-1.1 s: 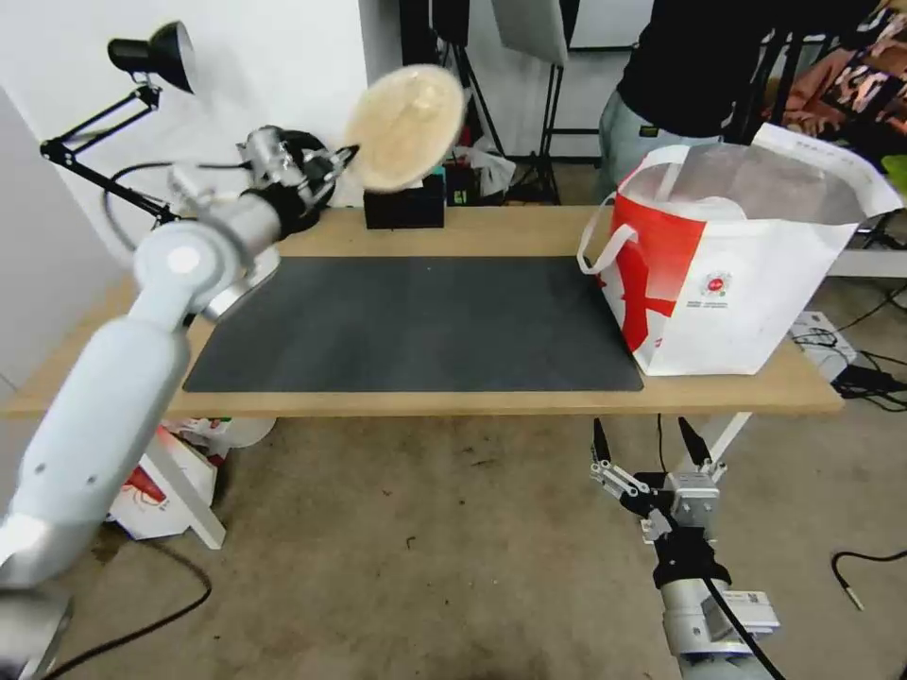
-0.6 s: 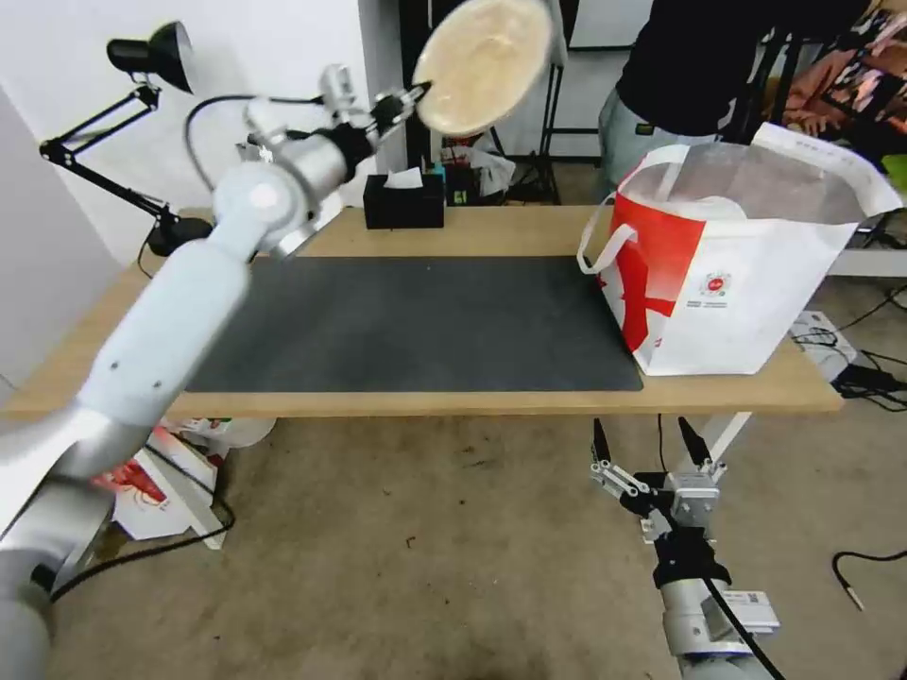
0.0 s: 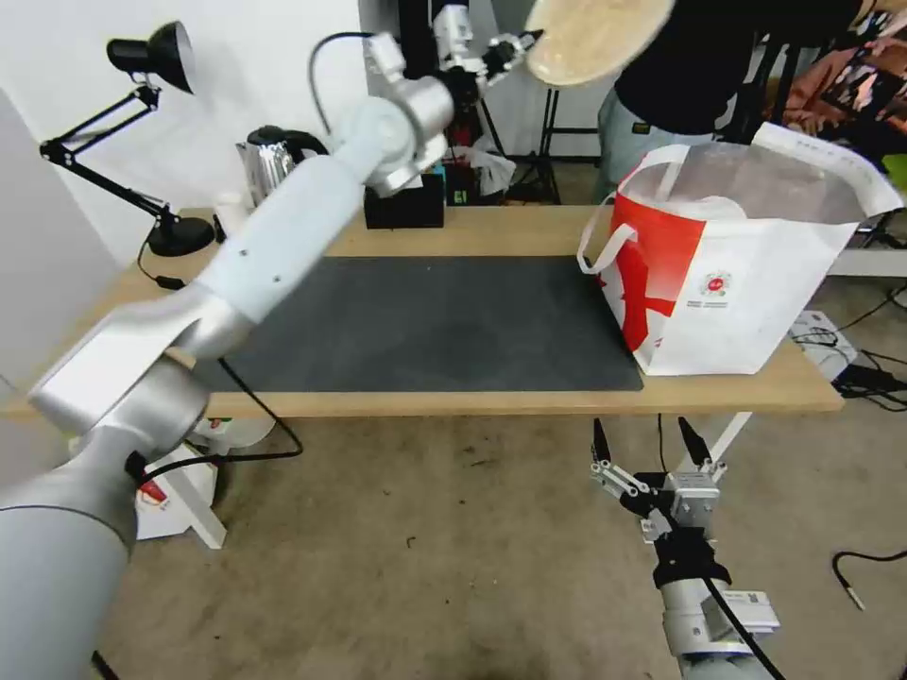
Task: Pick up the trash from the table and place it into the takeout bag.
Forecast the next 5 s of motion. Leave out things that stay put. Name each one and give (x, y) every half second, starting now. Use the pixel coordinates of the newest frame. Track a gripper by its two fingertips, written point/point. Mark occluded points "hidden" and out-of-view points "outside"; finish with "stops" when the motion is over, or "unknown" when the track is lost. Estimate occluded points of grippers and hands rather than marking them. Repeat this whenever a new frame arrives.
round beige plastic lid: (599, 17) (643, 60) (687, 103) (715, 115) (722, 135) (706, 154) (699, 166) (693, 179) (694, 188) (681, 205) (668, 223)
left gripper: (541, 30)/(543, 34) (588, 67)/(589, 72) (635, 105)/(635, 109) (657, 117)/(657, 121) (663, 135)/(663, 139) (651, 152)/(651, 157) (647, 164)/(647, 168) (643, 175)/(643, 179) (645, 183)/(645, 187) (662, 180)/(644, 184) (680, 171)/(641, 176)

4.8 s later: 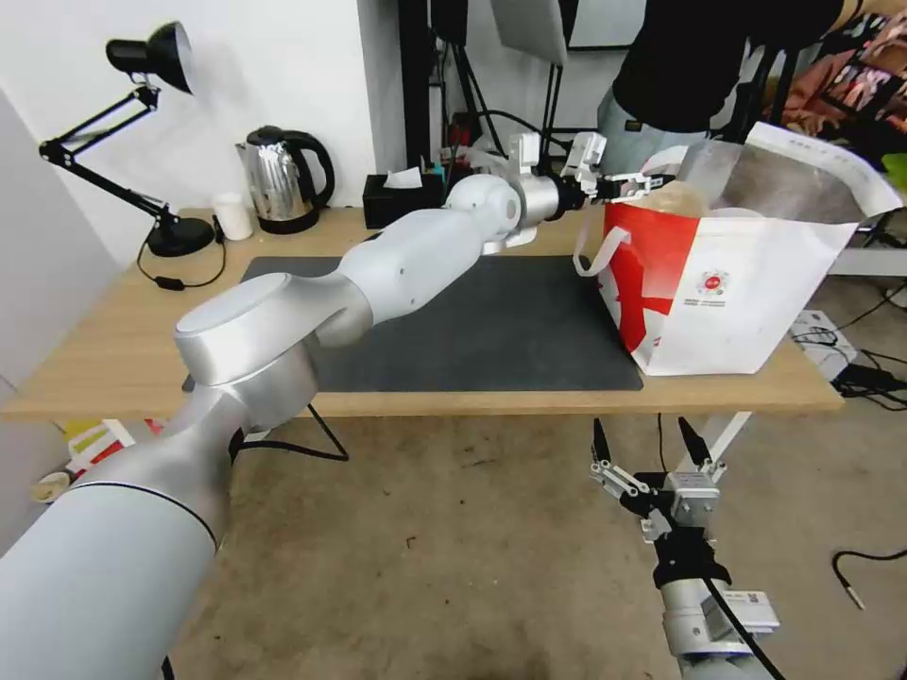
left gripper: (675, 177)/(642, 181) (681, 143)/(638, 150) (613, 77)/(577, 84) (381, 75)/(373, 79) (165, 173)/(245, 158) (185, 248)/(274, 246) (210, 315)/(293, 312) (235, 383)/(312, 378) (254, 412)/(328, 406) (271, 432)/(344, 427) (271, 430)/(343, 426)

